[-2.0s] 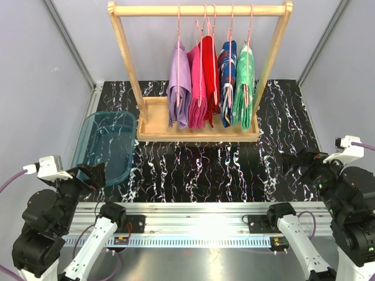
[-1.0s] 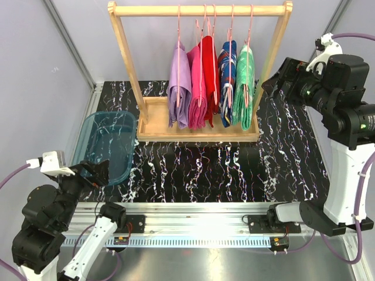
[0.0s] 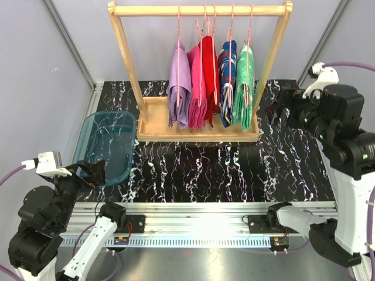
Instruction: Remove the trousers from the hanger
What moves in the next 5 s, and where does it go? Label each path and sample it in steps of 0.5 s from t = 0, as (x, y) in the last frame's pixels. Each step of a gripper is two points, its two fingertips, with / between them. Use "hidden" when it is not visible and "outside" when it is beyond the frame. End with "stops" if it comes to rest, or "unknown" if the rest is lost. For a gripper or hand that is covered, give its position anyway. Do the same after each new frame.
green tie-dye trousers: (244, 88) (244, 88) (244, 88) (245, 87) (247, 87) (250, 74) (254, 71) (261, 113) (261, 151) (267, 144) (274, 140)
pink wire hanger: (248, 57) (248, 57) (248, 57) (251, 58) (255, 56) (260, 47) (270, 56) (289, 96) (288, 136) (295, 140) (303, 138)
robot's left gripper: (77, 164)/(103, 159) (76, 164)/(102, 159) (77, 163)/(103, 158) (78, 163)/(103, 159) (80, 163)/(105, 159) (90, 156)/(114, 154) (102, 137)/(125, 139) (127, 114)/(146, 119) (200, 136)/(224, 153) (252, 146)/(278, 163) (260, 142)/(285, 160)
robot's right gripper: (268, 109)/(294, 110) (279, 129)/(305, 129) (257, 87)/(281, 88) (248, 74)/(261, 74) (254, 71)/(254, 71) (261, 57)/(261, 57) (271, 58)/(271, 58) (292, 112)/(292, 112) (289, 147)/(289, 147) (301, 150)/(301, 150) (305, 148)/(305, 148)

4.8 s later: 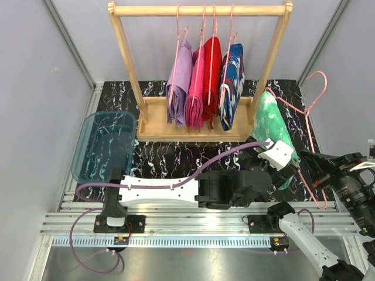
green tie-dye trousers: (273, 142) (274, 138) (272, 136) (271, 135) (268, 121) (252, 101) (165, 85) (74, 109) (82, 134) (85, 145) (84, 143)
pink wire hanger: (300, 138) (309, 137) (309, 138) (305, 137) (298, 146) (293, 147) (291, 137) (288, 125) (285, 120) (281, 120) (277, 123)
robot's left gripper: (258, 142)/(283, 159) (260, 142)/(285, 159) (262, 140)/(285, 156) (274, 142)/(275, 143) (273, 127)/(275, 128) (260, 102)/(262, 103) (168, 66)/(170, 66) (60, 98)/(62, 97) (78, 119)/(79, 118) (69, 139)/(70, 138) (71, 131)/(72, 131)
robot's right gripper: (304, 149)/(304, 149) (310, 148)/(310, 148) (311, 151)/(311, 151) (306, 149)/(306, 149) (293, 156)/(293, 156) (291, 162)/(291, 162) (292, 153)/(292, 153) (288, 139)/(288, 139) (285, 138)/(285, 138) (284, 140)/(284, 140) (278, 144)/(278, 144)

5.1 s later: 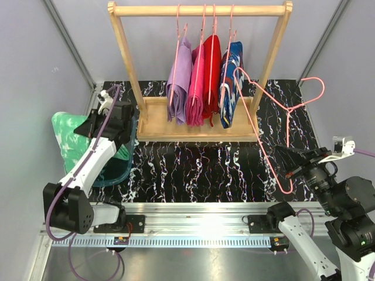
green tie-dye trousers: (88, 142) (98, 137) (104, 140) (105, 142) stops
pink wire hanger: (275, 124) (275, 125) (274, 125) (274, 125) (285, 121) (277, 120) (274, 118) (275, 116) (271, 117) (271, 112) (268, 89)
robot's left gripper: (75, 131)/(76, 131) (99, 127)/(99, 127) (108, 131)/(109, 131) (117, 133)/(118, 133) (101, 121)/(119, 119) (109, 125)/(124, 122) (114, 133)/(129, 131) (96, 114)/(111, 109) (103, 135)/(107, 132) (106, 135)/(109, 132) (92, 112)/(110, 102)
robot's right gripper: (278, 144)/(278, 144) (278, 146)/(278, 146) (278, 147)/(278, 147) (278, 146)/(278, 146) (286, 142)/(286, 142) (279, 136)/(279, 136) (277, 135)/(277, 135) (279, 132)/(279, 132) (276, 133)/(276, 133) (274, 132)/(274, 132) (271, 102)/(271, 102)

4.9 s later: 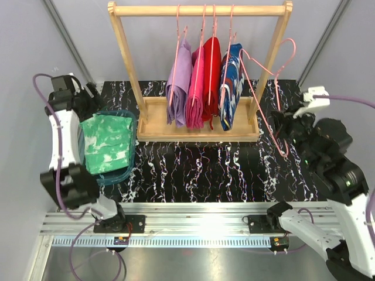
pink wire hanger: (269, 95) (266, 68) (263, 53) (264, 55) (265, 54) (266, 54) (266, 54) (266, 54) (265, 56) (265, 55) (264, 52)
blue patterned trousers: (231, 86) (231, 85) (231, 85) (231, 86) (231, 85) (231, 85) (232, 83) (234, 82) (237, 72) (252, 101) (264, 125)
pink wire hanger: (229, 56) (229, 56) (229, 56) (229, 56) (229, 56) (232, 57) (235, 55) (238, 50) (247, 45) (276, 77) (288, 103)
robot's left gripper: (93, 115)/(107, 105) (99, 128)/(122, 121) (97, 145)/(120, 140) (100, 146)/(123, 142) (101, 146)/(124, 141) (103, 146)/(125, 142) (105, 146)/(127, 143) (112, 127)/(134, 126) (130, 106)/(149, 112) (196, 109)/(218, 127) (253, 128)/(274, 151)
robot's right gripper: (273, 111)/(273, 111) (264, 71)/(264, 71) (265, 72)/(265, 72) (258, 78)/(278, 78) (225, 77)/(246, 77) (230, 80)/(239, 81) (237, 79)/(237, 79) (240, 69)/(240, 69) (249, 57)/(249, 57) (276, 95)/(276, 95) (289, 127)/(289, 127)

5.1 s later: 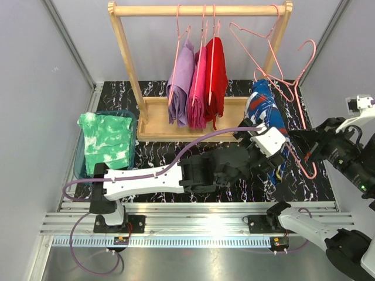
blue patterned trousers: (267, 131) (267, 128) (257, 135) (239, 130) (159, 96) (82, 107) (64, 141) (62, 161) (89, 149) (100, 142) (103, 143)
pink wire hanger: (289, 110) (291, 110) (276, 110) (265, 129) (266, 131) (264, 131) (261, 130) stops
robot's left gripper: (257, 126)/(278, 147) (266, 123)/(280, 137) (265, 130)/(266, 130) (240, 113)/(240, 114) (148, 54)/(149, 54) (57, 68)/(58, 68) (54, 125)/(55, 125) (43, 142)/(44, 141) (82, 124)/(82, 125) (110, 119)/(110, 119) (100, 115)/(123, 112)
robot's right gripper: (292, 130)/(292, 130) (292, 133)/(292, 133) (281, 131)/(281, 131) (266, 144)/(266, 144) (267, 151)/(267, 151) (266, 150)/(266, 150) (264, 150)/(264, 150) (262, 148)/(262, 148) (263, 151)/(263, 151) stops

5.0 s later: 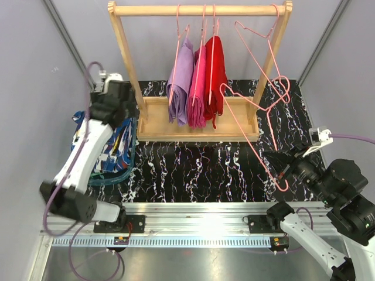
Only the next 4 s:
pink wire hanger: (260, 129) (262, 125) (260, 111) (255, 73) (252, 55) (255, 53) (255, 58) (253, 54) (256, 58)
robot's left gripper: (100, 115)/(123, 112) (95, 142)/(112, 131) (100, 150)/(112, 135) (77, 134)/(95, 118) (80, 152)/(104, 142) (77, 158)/(103, 151) (77, 165)/(104, 162) (84, 168)/(111, 166) (84, 167)/(110, 165)
robot's right gripper: (265, 151)/(265, 151) (268, 146)/(268, 146) (264, 134)/(264, 134) (260, 96)/(260, 96) (257, 72)/(257, 72) (251, 86)/(269, 86) (283, 129)/(310, 128) (287, 156)/(314, 156) (282, 155)/(309, 155)

